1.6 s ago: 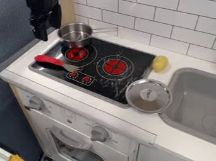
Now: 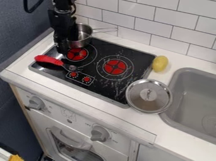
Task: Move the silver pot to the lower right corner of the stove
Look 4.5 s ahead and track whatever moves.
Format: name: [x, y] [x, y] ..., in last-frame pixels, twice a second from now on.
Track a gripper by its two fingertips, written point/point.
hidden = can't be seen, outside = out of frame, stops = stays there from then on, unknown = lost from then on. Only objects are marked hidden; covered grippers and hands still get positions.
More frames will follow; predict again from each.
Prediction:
silver pot: [76, 35] [77, 36] [78, 35] [83, 32] [94, 34] [102, 50] [107, 66] [111, 79] [109, 78] [109, 77]
black robot gripper: [63, 54]/[75, 41] [66, 52]/[73, 44] [69, 49]/[72, 46] [72, 46]/[75, 43] [80, 49]/[84, 46] [85, 65]/[89, 62] [89, 81]/[93, 77] [91, 93]/[97, 88] [89, 93]/[98, 87] [86, 92]/[104, 81]

